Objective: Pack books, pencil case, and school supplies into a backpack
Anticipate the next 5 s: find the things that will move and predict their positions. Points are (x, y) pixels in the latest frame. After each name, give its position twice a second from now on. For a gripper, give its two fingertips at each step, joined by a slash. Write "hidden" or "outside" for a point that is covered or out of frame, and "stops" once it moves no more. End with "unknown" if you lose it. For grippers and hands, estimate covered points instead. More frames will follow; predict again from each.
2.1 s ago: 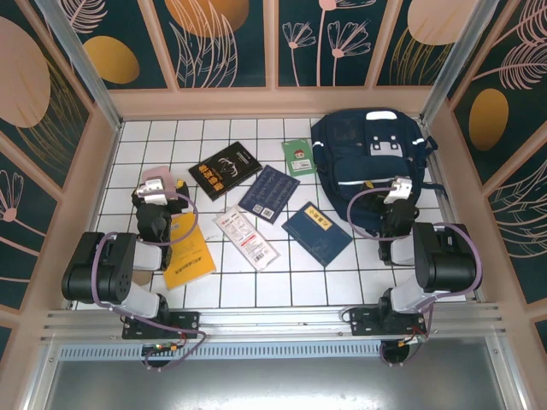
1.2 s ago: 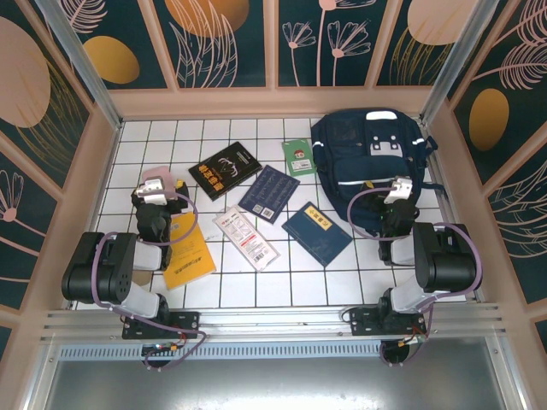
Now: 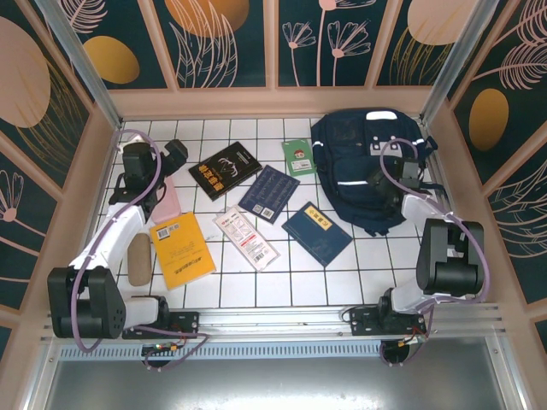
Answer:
navy backpack: (369, 167) (347, 160) (333, 157) (334, 158) (334, 157) (333, 154) (330, 150) (325, 148) (321, 145) (318, 155) (318, 157)
small green booklet: (298, 157) (280, 145) (269, 136) stops
black book with orange title: (225, 171) (220, 170) (214, 169) stops
navy book with QR codes: (269, 194) (259, 188) (251, 183) (250, 182) stops
left gripper: (150, 147)/(179, 142) (160, 152)/(187, 153) (203, 153)/(224, 166) (265, 160)/(278, 178) (284, 170)/(290, 180) (282, 161)/(285, 165) (279, 151)/(282, 155) (273, 148)/(276, 152) (266, 143)/(269, 147) (261, 162)/(263, 167) (260, 167)/(262, 172)
right gripper: (370, 180)/(387, 171) (310, 181)/(314, 176) (299, 169)/(308, 159) (336, 170)/(349, 157) (358, 177)/(371, 165) (359, 182)/(367, 172) (356, 179)/(361, 172) (356, 170)/(358, 166) (353, 163)/(355, 159) (355, 170)/(358, 165) (350, 178)/(355, 170)

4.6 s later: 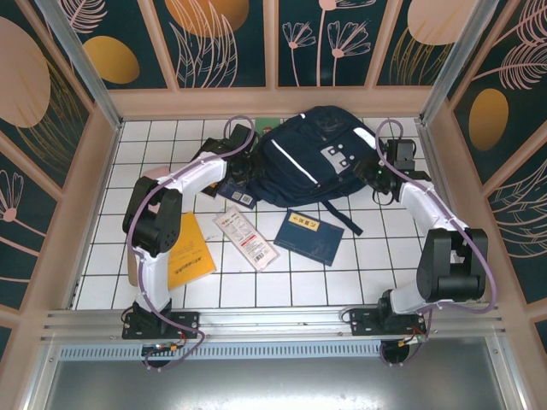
navy backpack: (318, 157) (318, 157) (318, 157) (318, 155) (323, 156) (332, 161) (331, 161) (327, 162) (325, 159) (333, 154) (342, 155)
blue notebook with yellow label: (309, 237) (309, 237) (309, 237) (309, 237) (309, 237) (309, 237) (309, 237) (311, 241) (318, 244) (326, 245) (326, 245)
left gripper: (260, 167)/(262, 172) (260, 167)/(262, 172) (260, 167)/(262, 172) (260, 166)/(262, 171) (275, 166)/(280, 175) (293, 160)/(300, 176) (282, 143)/(285, 159) (275, 152)/(277, 164) (282, 164)/(284, 172) (315, 170)/(317, 178) (328, 171)/(330, 182)
right gripper: (356, 172)/(359, 167) (349, 179)/(354, 171) (342, 186)/(350, 175) (344, 182)/(349, 176) (353, 170)/(357, 165) (356, 173)/(362, 165) (341, 190)/(351, 178) (342, 197)/(350, 185) (356, 189)/(362, 177) (373, 168)/(380, 157) (362, 167)/(372, 155)

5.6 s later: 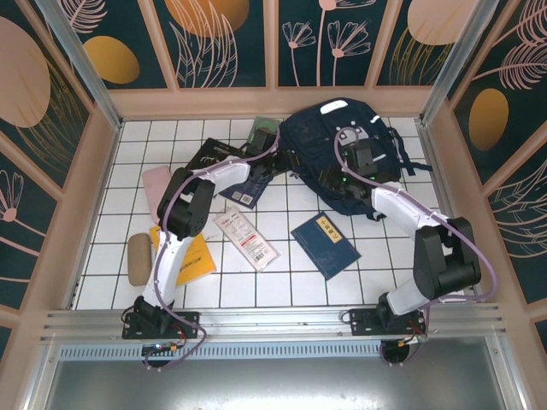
navy backpack: (342, 155) (347, 157) (354, 159) (356, 159) (355, 158) (354, 157) (353, 156) (352, 156) (344, 155) (336, 156) (332, 156)
left gripper: (296, 155)/(298, 166) (302, 159)/(304, 168) (307, 165)/(310, 172) (308, 169)/(310, 175) (306, 171)/(308, 175) (304, 170)/(306, 174) (303, 169)/(305, 173) (302, 167)/(304, 171) (296, 156)/(297, 160) (296, 160)/(299, 168) (306, 181)/(309, 188)
right gripper: (320, 179)/(332, 167) (325, 184)/(338, 173) (337, 178)/(350, 168) (324, 191)/(334, 179) (307, 196)/(314, 184) (304, 190)/(308, 182) (304, 186)/(306, 182) (309, 191)/(311, 186) (333, 204)/(336, 200) (328, 207)/(331, 203) (314, 205)/(317, 201)

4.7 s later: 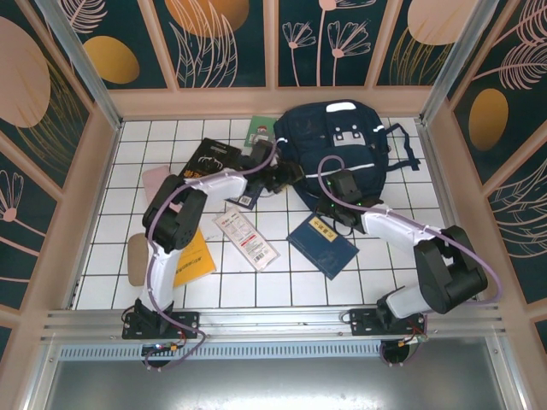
navy backpack: (332, 156) (331, 156) (326, 156) (325, 157) (324, 158) (323, 158) (321, 159) (318, 161) (315, 163) (317, 165) (335, 167)
left gripper: (299, 167)/(303, 177) (304, 183)/(305, 189) (286, 174)/(286, 180) (296, 179)/(290, 190) (307, 184)/(294, 201) (311, 187)/(296, 205) (299, 186)/(289, 198) (283, 183)/(281, 188) (279, 175)/(279, 180) (277, 167)/(279, 172) (285, 160)/(287, 165)
right gripper: (318, 207)/(320, 202) (317, 205)/(320, 201) (335, 204)/(337, 200) (328, 206)/(331, 201) (321, 208)/(324, 203) (317, 209)/(320, 204) (322, 209)/(324, 204) (332, 205)/(334, 200) (345, 190)/(348, 185) (359, 180)/(361, 175) (371, 193)/(373, 188)

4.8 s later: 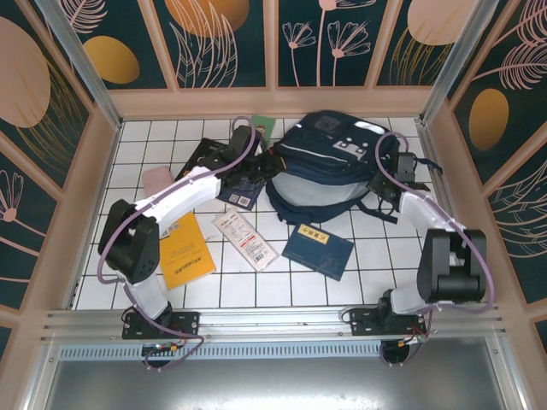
navy backpack: (327, 167) (347, 167) (342, 166) stops
blue notebook with yellow label: (318, 251) (319, 250) (319, 250) (317, 251) (315, 251) (304, 252) (304, 251) (304, 250) (302, 250) (300, 250) (296, 249)
left gripper: (282, 161)/(284, 166) (291, 158)/(292, 163) (270, 157)/(277, 171) (272, 186)/(277, 199) (274, 214)/(278, 227) (283, 235)/(285, 245) (288, 224)/(291, 234) (285, 214)/(288, 225) (285, 225)/(288, 236) (285, 234)/(287, 244) (280, 232)/(283, 241)
right gripper: (368, 185)/(371, 181) (374, 203)/(377, 199) (359, 202)/(368, 191) (348, 216)/(355, 205) (337, 230)/(342, 220) (323, 244)/(327, 232) (315, 251)/(319, 239) (315, 246)/(319, 233) (312, 246)/(315, 234) (309, 245)/(312, 234) (306, 247)/(308, 235)

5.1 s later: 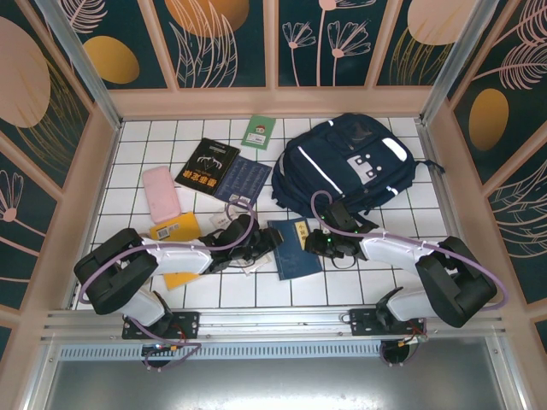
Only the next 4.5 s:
navy backpack: (343, 166) (343, 166) (344, 165) (344, 165) (344, 165) (344, 165) (344, 165) (338, 168) (330, 169) (325, 168)
blue notebook with yellow label: (295, 249) (296, 248) (294, 246) (290, 242) (274, 230) (266, 218) (263, 206) (276, 186) (299, 162) hidden
left gripper: (279, 231)/(282, 241) (276, 232)/(279, 242) (283, 233)/(285, 242) (285, 232)/(285, 240) (267, 223)/(268, 230) (258, 212)/(260, 219) (255, 200)/(257, 206) (266, 179)/(269, 185) (287, 155)/(290, 161) (310, 152)/(313, 158)
right gripper: (305, 247)/(308, 236) (305, 247)/(308, 236) (302, 248)/(305, 237) (299, 243)/(303, 231) (295, 210)/(300, 197) (292, 191)/(296, 181) (289, 181)/(294, 177) (290, 157)/(294, 155) (298, 135)/(301, 132) (302, 126)/(305, 123)

